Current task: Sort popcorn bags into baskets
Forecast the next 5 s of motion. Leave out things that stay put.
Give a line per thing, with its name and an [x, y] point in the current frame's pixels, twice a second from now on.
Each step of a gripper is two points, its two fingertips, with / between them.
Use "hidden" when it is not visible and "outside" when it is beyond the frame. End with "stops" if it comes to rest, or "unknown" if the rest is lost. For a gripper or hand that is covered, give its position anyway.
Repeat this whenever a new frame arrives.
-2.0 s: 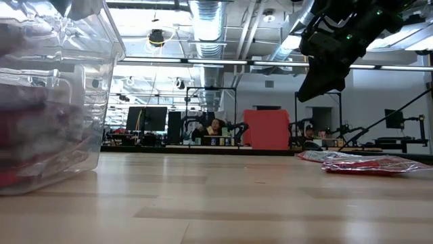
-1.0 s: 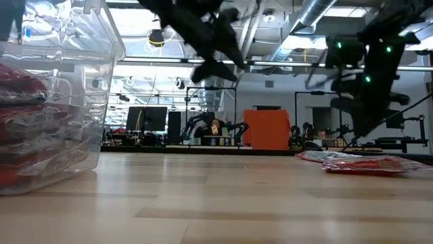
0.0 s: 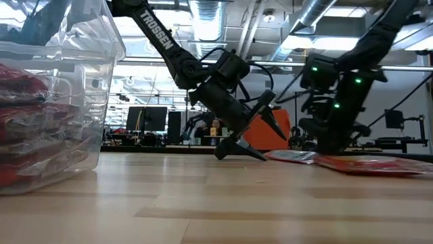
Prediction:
red wrapped popcorn bag: [298, 157] [290, 155] [295, 156] [299, 157] [297, 155] [283, 151] [279, 150] [250, 45] hidden hidden [17, 16]
robot's left gripper: [269, 152]/[286, 132] [267, 155]/[285, 135] [273, 149]/[277, 144] [274, 145]/[276, 143] [258, 162]/[279, 145] [263, 163]/[281, 147] [278, 147]/[279, 146] [237, 21]/[238, 20] outside outside outside
robot's right gripper: [319, 164]/[326, 164] [298, 165]/[304, 164] [306, 136]/[312, 137] [323, 145]/[328, 147] [325, 163]/[331, 164] [301, 163]/[306, 165] [320, 130]/[324, 133] [338, 108]/[341, 111] [337, 115]/[340, 117] [335, 124]/[338, 125] [332, 124]/[335, 125]

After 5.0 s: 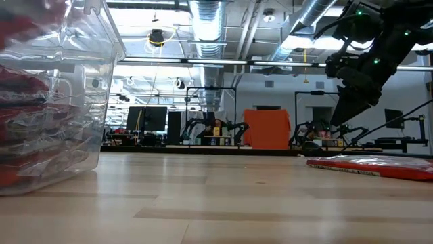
red wrapped popcorn bag: [17, 16] [10, 24] [14, 54] [16, 52] [14, 36] [13, 24] [14, 31] [15, 30] [20, 26] [24, 24] [24, 24]
red wrapped popcorn bag: [12, 83] [12, 83] [12, 84] [14, 82] [15, 72] [17, 68] [19, 75] [20, 73] [24, 69] [27, 66] [27, 66]
clear plastic bin: [51, 91] [51, 91] [52, 91] [55, 88] [58, 86] [60, 92] [61, 93] [60, 93] [58, 94] stops
robot's left gripper: outside outside outside [14, 64]/[14, 64] [35, 76]/[35, 76] [60, 49]/[60, 49] outside outside outside outside outside

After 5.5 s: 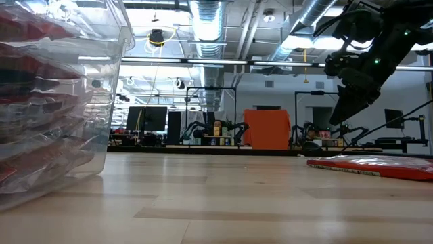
red wrapped popcorn bag: [24, 25] [28, 24] [45, 18] [47, 17] [49, 19] [56, 18] [56, 18] [57, 14] [61, 6] stops
red wrapped popcorn bag: [27, 66] [30, 65] [44, 60] [44, 65] [48, 67] [54, 66] [54, 66] [55, 62] [61, 54] stops
clear plastic bin: [56, 95] [58, 96] [64, 99] [64, 99] [67, 100] [73, 102] [73, 102] [75, 105] [82, 109] stops
robot's left gripper: outside outside outside outside outside outside outside outside outside outside [252, 47]/[260, 37]
robot's right gripper: [332, 123]/[334, 124] [332, 124]/[334, 125] [332, 124]/[334, 124] [332, 124]/[334, 124] [333, 124]/[335, 125] [332, 124]/[334, 124] [334, 125]/[335, 125] [334, 125]/[335, 125] [333, 124]/[334, 125] [345, 130]/[348, 132] [408, 149]/[413, 151]

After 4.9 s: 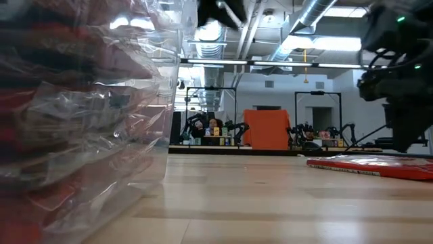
red wrapped popcorn bag: [62, 4] [62, 4] [62, 4] [62, 4] [62, 4] [62, 4] [62, 4] [62, 4] [62, 4] [62, 7] [62, 14]
red wrapped popcorn bag: [378, 166] [378, 166] [370, 163] [347, 159] [307, 119] [258, 54] hidden hidden hidden hidden hidden
robot's left gripper: [240, 21]/[245, 13] [299, 129]/[314, 111] [307, 154]/[324, 135] [307, 155]/[322, 137] [322, 119]/[323, 118] [245, 31]/[246, 31] outside outside outside outside outside
robot's right gripper: [399, 149]/[403, 151] outside outside [375, 165]/[376, 167] [376, 130]/[377, 134] [365, 72]/[365, 79] [363, 75]/[362, 81] [364, 80]/[362, 86] [364, 80]/[363, 86] [368, 85]/[367, 90] [369, 86]/[367, 90]

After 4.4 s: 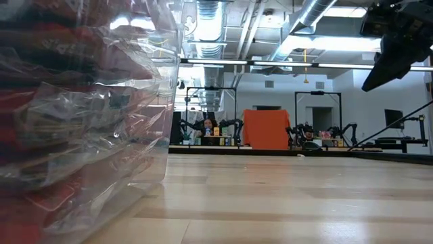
red wrapped popcorn bag: [62, 5] [62, 15] [62, 9] stops
red wrapped popcorn bag: [62, 54] [62, 62] [62, 56] stops
robot's left gripper: outside outside outside outside outside [107, 14]/[107, 14] [91, 27]/[91, 27] [89, 18]/[89, 18] [87, 20]/[87, 20] [94, 63]/[94, 63] [100, 74]/[100, 74]
robot's right gripper: [367, 84]/[365, 89] [369, 86]/[367, 90] [369, 86]/[367, 90] [333, 30]/[330, 38] outside [326, 2]/[324, 12] [318, 26]/[316, 37] outside outside [336, 43]/[333, 53] [333, 57]/[332, 65]

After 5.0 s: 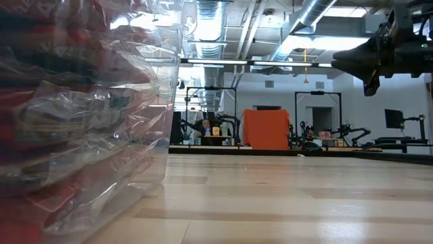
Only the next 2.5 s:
robot's right gripper: [333, 57]/[332, 65] [333, 66]/[332, 73] stops

